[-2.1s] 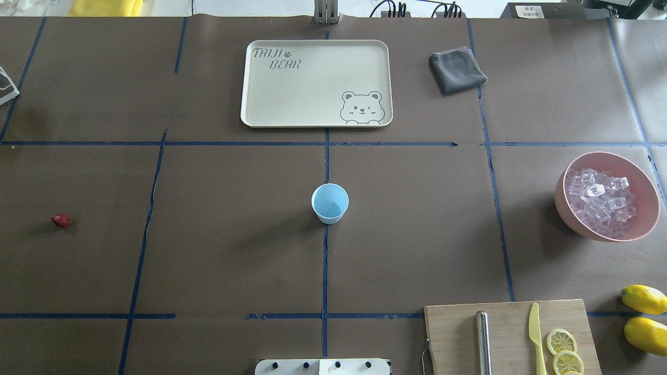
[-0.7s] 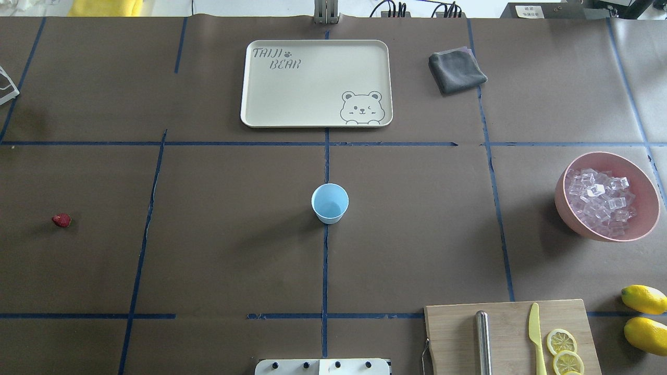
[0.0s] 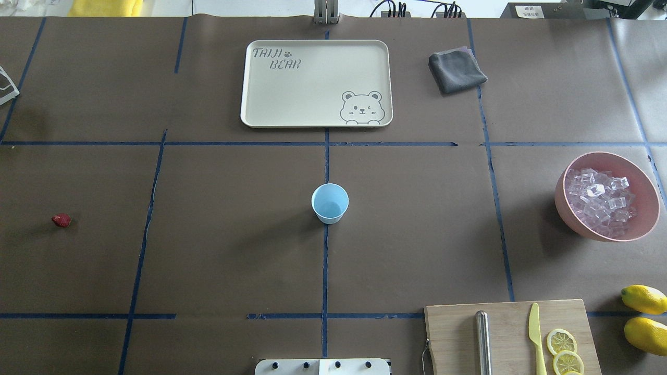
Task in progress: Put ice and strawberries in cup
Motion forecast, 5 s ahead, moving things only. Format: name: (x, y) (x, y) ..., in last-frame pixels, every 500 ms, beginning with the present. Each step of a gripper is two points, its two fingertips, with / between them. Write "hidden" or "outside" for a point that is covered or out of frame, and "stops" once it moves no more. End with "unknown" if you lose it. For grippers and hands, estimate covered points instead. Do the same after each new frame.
clear ice cube: (619, 183) (619, 183) (619, 183) (619, 183) (619, 183) (619, 183) (619, 183) (617, 185) (618, 180) (621, 158) (587, 128)
robot's right gripper: outside (639, 174)/(660, 162) (625, 186)/(644, 174) (618, 181)/(636, 170) (617, 179)/(635, 169) (616, 183)/(634, 173) (612, 189)/(630, 178) (613, 189)/(629, 180) (616, 185)/(623, 180) (632, 167)/(639, 163) (590, 130)/(598, 126)

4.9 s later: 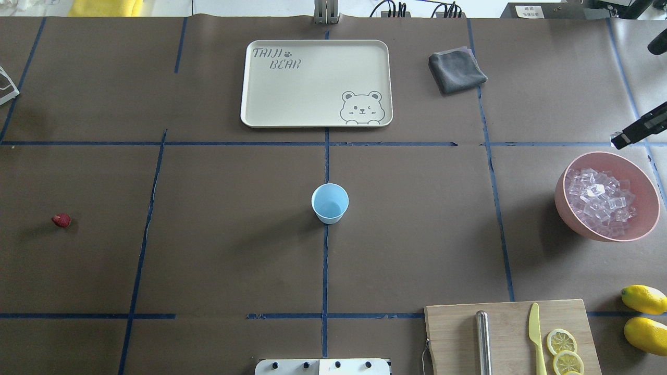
clear ice cube: (615, 139) (507, 129) (393, 158) (333, 182) (332, 197) (333, 207) stops
robot's right gripper: (614, 144)/(622, 140) (490, 119)/(500, 118) (375, 156)/(385, 155) (315, 186)/(325, 185) (324, 198)/(334, 197) (324, 200)/(339, 199) (319, 185)/(362, 183) (404, 161)/(449, 154) (499, 146)/(540, 130) (574, 153)/(611, 133) (594, 173)/(626, 154)

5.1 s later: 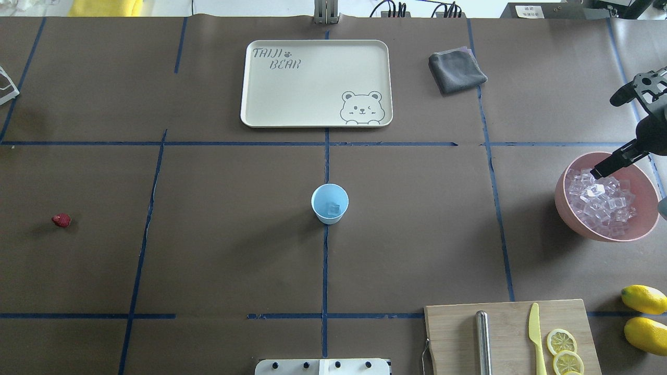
clear ice cube: (616, 203) (616, 203) (616, 203) (616, 203) (616, 203) (616, 203) (614, 204) (607, 193) (597, 174) (587, 154) (478, 145)
robot's right gripper: (595, 175)/(627, 156) (604, 191)/(635, 172) (603, 210)/(634, 191) (607, 213)/(637, 194) (606, 211)/(633, 194) (607, 209)/(628, 196) (611, 207)/(622, 200) (613, 206)/(623, 199) (629, 198)/(640, 191) (603, 161)/(615, 154) (466, 144)/(479, 140)

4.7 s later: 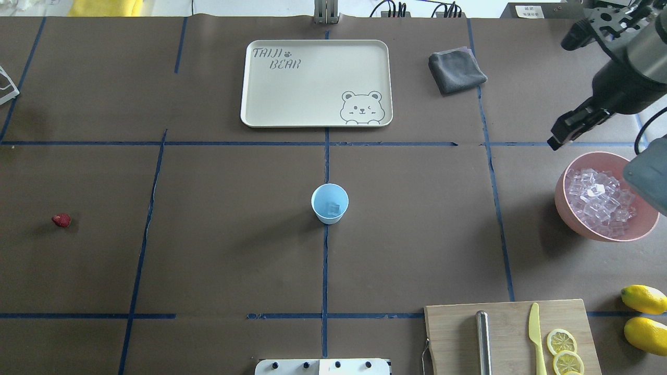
clear ice cube: (553, 145) (425, 150) (343, 175) (336, 185) (333, 194) (329, 210) stops
robot's right gripper: (552, 146)/(564, 140) (405, 152)/(419, 149) (335, 175)/(348, 173) (320, 189)/(332, 186) (325, 194)/(338, 192) (312, 196)/(349, 190) (349, 179)/(394, 173) (460, 159)/(503, 145) (562, 155)/(601, 135) (594, 176)/(630, 159) (604, 186)/(642, 176)

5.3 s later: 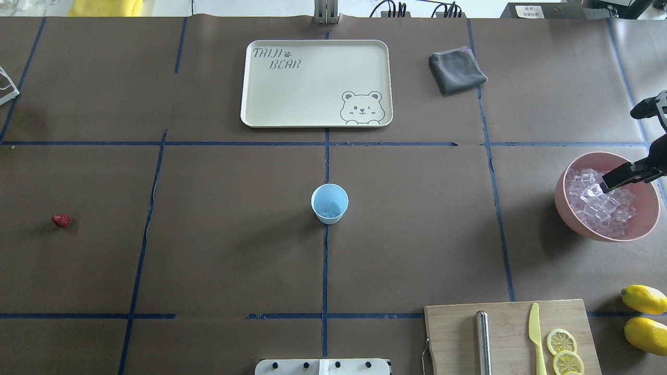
robot's right gripper: (603, 188)/(642, 179) (587, 192)/(624, 181) (578, 192)/(612, 181) (581, 194)/(612, 184) (583, 194)/(610, 185) (584, 194)/(608, 186) (585, 195)/(607, 187) (584, 194)/(605, 188) (588, 194)/(602, 190) (590, 192)/(599, 189) (596, 181)/(606, 178)

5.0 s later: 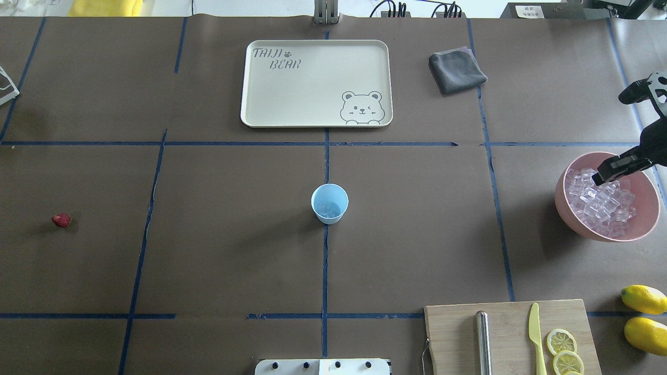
clear ice cube: (598, 181) (540, 163) (449, 179) (388, 192) (362, 194) (337, 195) (328, 203) (327, 209) stops
robot's left gripper: outside outside outside outside/(10, 169) outside/(19, 171) outside/(21, 172) outside/(21, 172) outside/(24, 174) outside/(36, 182) (18, 208)/(61, 207) (31, 209)/(73, 208)
robot's right gripper: (596, 181)/(605, 178) (537, 161)/(547, 158) (441, 178)/(452, 177) (368, 196)/(380, 195) (338, 194)/(350, 193) (326, 193)/(337, 192) (322, 196)/(334, 195) (307, 196)/(348, 192) (329, 185)/(373, 181) (378, 164)/(423, 158) (400, 154)/(445, 148)

